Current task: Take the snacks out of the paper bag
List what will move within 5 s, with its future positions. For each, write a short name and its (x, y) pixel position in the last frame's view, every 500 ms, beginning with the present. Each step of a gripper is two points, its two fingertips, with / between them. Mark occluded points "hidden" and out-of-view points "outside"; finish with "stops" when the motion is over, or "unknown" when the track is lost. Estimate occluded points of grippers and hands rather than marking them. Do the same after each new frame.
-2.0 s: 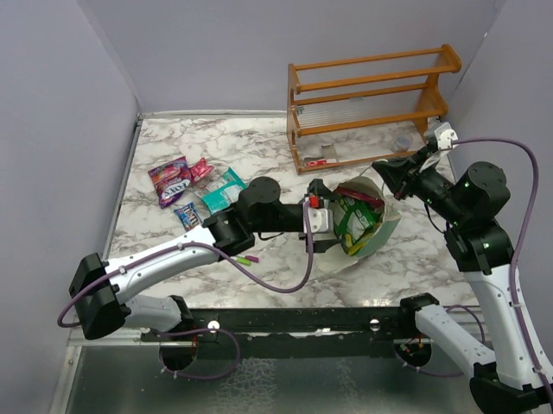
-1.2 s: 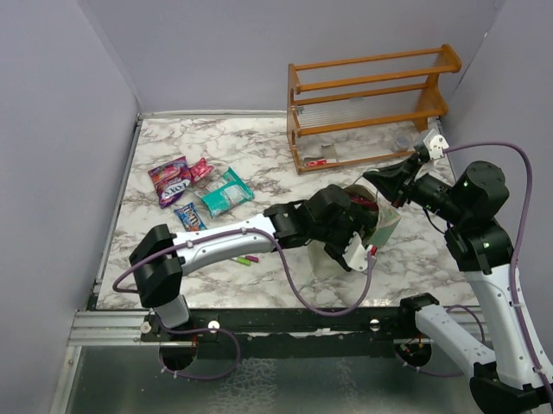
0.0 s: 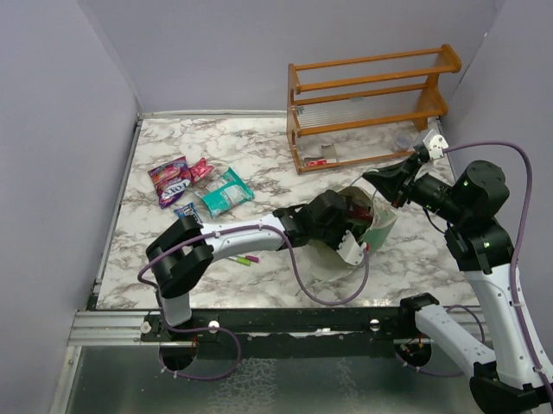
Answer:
green paper bag: (352, 231) (347, 232) (346, 233) (345, 232) (347, 229) (355, 208) (363, 196) (359, 206) (349, 219) (348, 225) (352, 225)
green snack packet: (356, 227) (355, 232) (352, 234) (349, 234) (352, 219) (338, 163) (269, 142) (231, 142) (231, 138) (228, 149) (228, 149)
purple candy packet: (357, 214) (351, 217) (350, 219) (350, 220) (351, 220) (369, 186) (376, 190) (367, 199) (349, 208) (348, 212) (350, 213)
yellow-green candy packet: hidden (369, 241) (365, 243) (361, 246) (354, 244) (354, 219) (365, 201) (360, 209) (348, 226) (352, 234) (359, 236)
robot's left gripper: (349, 227)/(347, 230) (342, 227)/(342, 229) (344, 224)/(342, 230) (342, 229)/(342, 231) (351, 209)/(351, 210) (344, 148)/(344, 149) (237, 106)/(238, 106) (220, 145)/(221, 145) (217, 129)/(221, 126) (202, 138)/(221, 125) (281, 191)/(295, 209)
robot's right gripper: (364, 173)/(364, 172) (364, 173)/(365, 172) (366, 173)/(366, 172) (366, 173)/(366, 173) (373, 166)/(373, 165) (386, 142)/(387, 141) (390, 138)/(391, 138) (367, 160)/(368, 159) (348, 173)/(348, 173) (349, 183)/(349, 182) (356, 176)/(357, 175)

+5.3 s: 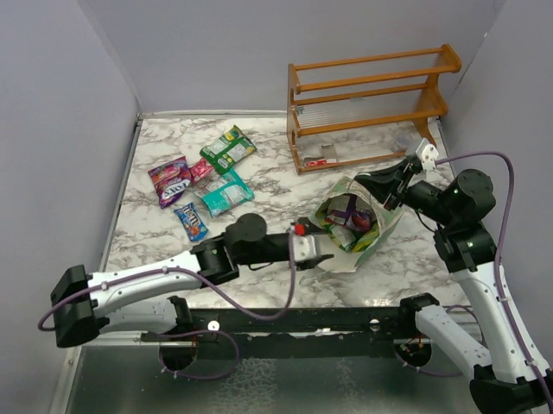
green paper bag: (354, 224) (358, 222) (354, 225) (352, 222) (347, 221) (343, 228) (339, 230) (340, 226) (341, 218) (348, 214) (347, 222)
purple candy packet: (350, 213) (351, 211) (353, 214) (356, 210) (353, 206) (348, 214) (346, 222) (336, 203) (295, 142) (234, 140) (259, 146)
yellow-green candy packet: (359, 236) (363, 235) hidden hidden hidden (362, 233) (356, 240) (356, 239) (353, 236) (347, 218) (347, 232)
green snack packet: (340, 232) hidden hidden hidden hidden (339, 238) (330, 243) (330, 238) (327, 225) (337, 214) (334, 228)
robot's left gripper: (330, 231)/(333, 253) (354, 232)/(351, 247) (347, 218)/(344, 233) (346, 210)/(343, 225) (342, 211)/(342, 211) (339, 206)/(339, 207) (339, 209)/(339, 210) (332, 183)/(332, 184) (262, 100)/(263, 100) (221, 126)/(221, 126) (246, 140)/(246, 140)
robot's right gripper: (356, 175)/(357, 174) (357, 176)/(358, 175) (356, 177)/(357, 176) (355, 179)/(356, 178) (355, 180)/(356, 179) (359, 177)/(360, 176) (361, 175)/(361, 174) (369, 165)/(370, 164) (378, 164)/(379, 163) (383, 164)/(384, 164) (384, 167)/(385, 166)

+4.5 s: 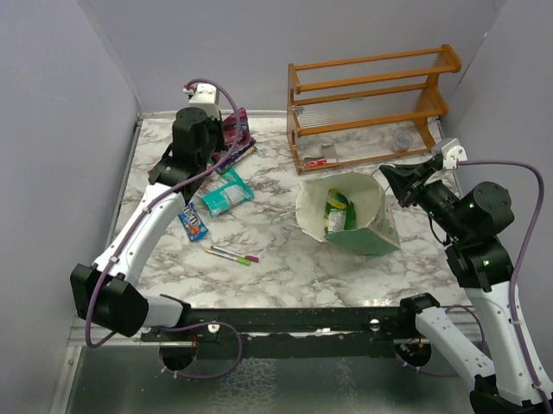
green paper bag: (348, 214) (347, 223) (345, 236) (334, 246) (335, 245) (338, 243) (352, 219) (351, 192) (333, 189) (337, 197) (340, 219)
purple candy packet: (233, 140) (259, 146) (259, 163) stops
yellow-green candy packet: (347, 217) (347, 232) (357, 252) (348, 256) (349, 257) (352, 255) (371, 237) (367, 206) (344, 201) (350, 205) (360, 214)
green snack packet: (337, 214) (334, 228) (332, 242) (329, 249) (329, 248) (329, 249) (336, 234) (340, 211) (332, 201) (335, 205) (340, 218)
robot's left gripper: (221, 126)/(222, 126) (245, 140)/(246, 140) (229, 167)/(244, 156) (246, 173)/(265, 176) (270, 196)/(281, 221) (311, 252)/(306, 275) (284, 204)/(296, 229) (255, 191)/(275, 215) (267, 196)/(285, 220) (316, 227)/(319, 234) (325, 228)/(327, 231)
robot's right gripper: (383, 164)/(384, 164) (384, 167)/(385, 166) (367, 177)/(368, 176) (342, 207)/(342, 206) (353, 196)/(354, 195) (345, 211)/(345, 210) (385, 149)/(386, 149) (367, 117)/(368, 116) (347, 184)/(347, 183) (345, 184)/(346, 184) (352, 181)/(353, 180)

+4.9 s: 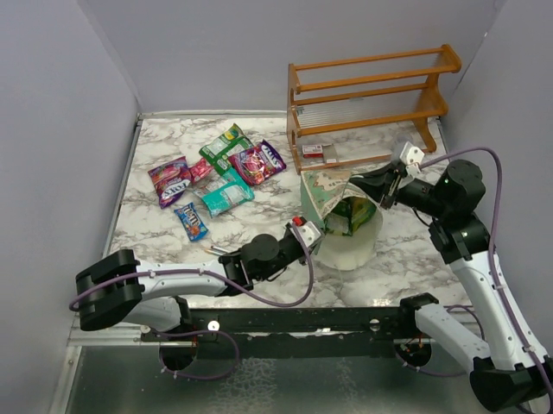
green paper bag: (340, 218) (340, 225) (338, 223) (339, 226) (339, 232) (339, 232) (340, 231) (345, 226) (351, 223) (355, 223) (356, 225)
yellow-green candy packet: (360, 212) (358, 222) (358, 220) (359, 214) (360, 217) (357, 220) (353, 230) (330, 220) (267, 177) (240, 180) (239, 209)
green snack packet: (340, 216) (338, 225) (334, 221) (335, 221) (337, 224) (337, 226) (336, 229) (339, 228) (348, 227) (352, 228) (353, 231)
robot's left gripper: (324, 229)/(327, 232) (335, 243)/(338, 246) (352, 252)/(353, 254) (358, 229)/(363, 233) (353, 224)/(366, 236) (352, 227)/(354, 229) (349, 230)/(350, 231) (331, 247)/(332, 249) (275, 188)/(276, 190) (232, 199)/(233, 200) (246, 219)/(248, 220)
robot's right gripper: (349, 178)/(350, 177) (349, 182)/(349, 181) (348, 177)/(348, 176) (350, 173)/(350, 172) (349, 174)/(350, 173) (350, 177)/(351, 176) (352, 179)/(352, 178) (367, 168)/(368, 167) (375, 167)/(376, 166) stops

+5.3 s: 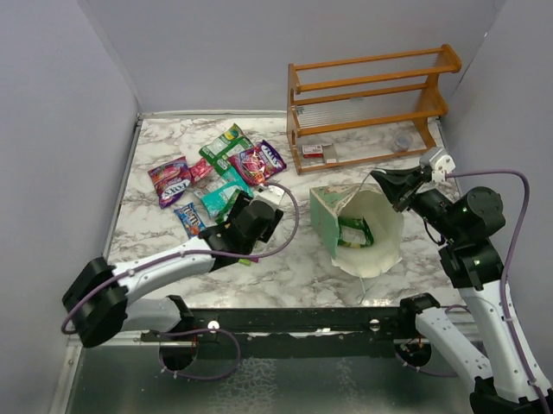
green paper bag: (357, 227) (348, 233) (342, 235) (342, 235) (342, 232) (335, 219) (334, 212) (333, 224) (336, 225) (339, 224) (339, 233)
green snack packet: (353, 232) (341, 236) (334, 238) (335, 237) (335, 233) (333, 220) (332, 210) (333, 219) (335, 223) (337, 224) (336, 236)
robot's left gripper: (245, 209)/(266, 221) (292, 200)/(304, 219) (340, 257)/(338, 273) (337, 256)/(332, 267) (332, 240)/(325, 255) (332, 221)/(326, 237) (330, 206)/(330, 207) (335, 206)/(335, 210) (334, 224)/(333, 231) (330, 223)/(328, 235) (330, 222)/(330, 235)
robot's right gripper: (373, 169)/(374, 169) (346, 182)/(347, 181) (345, 185)/(345, 184) (346, 182)/(346, 181) (346, 183)/(346, 182) (345, 183)/(345, 183) (344, 183)/(344, 182) (345, 184)/(345, 183) (345, 180)/(346, 179) stops

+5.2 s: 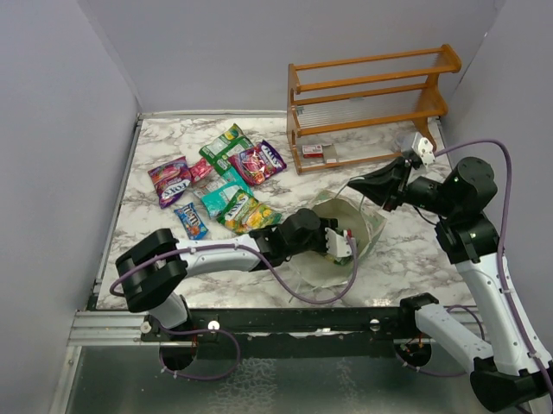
green paper bag: (339, 237) (340, 238) (341, 240) (342, 240) (342, 239) (343, 233) (343, 229) (343, 238) (344, 242) (345, 245) (346, 247)
green snack packet: (335, 241) (336, 244) (337, 246) (338, 245) (339, 242) (340, 236) (341, 231) (338, 240) (340, 249) (341, 254) (341, 257)
robot's left gripper: (330, 222)/(331, 233) (328, 229)/(326, 241) (333, 225)/(330, 247) (329, 224)/(329, 245) (339, 231)/(338, 251) (342, 243)/(338, 263) (339, 238)/(337, 257) (340, 232)/(340, 248) (339, 237)/(338, 255) (342, 239)/(340, 259) (343, 247)/(340, 269)
robot's right gripper: (349, 181)/(349, 180) (347, 186)/(347, 185) (345, 187)/(346, 186) (345, 187)/(345, 186) (345, 188)/(345, 187) (345, 188)/(345, 187) (345, 190)/(345, 189) stops

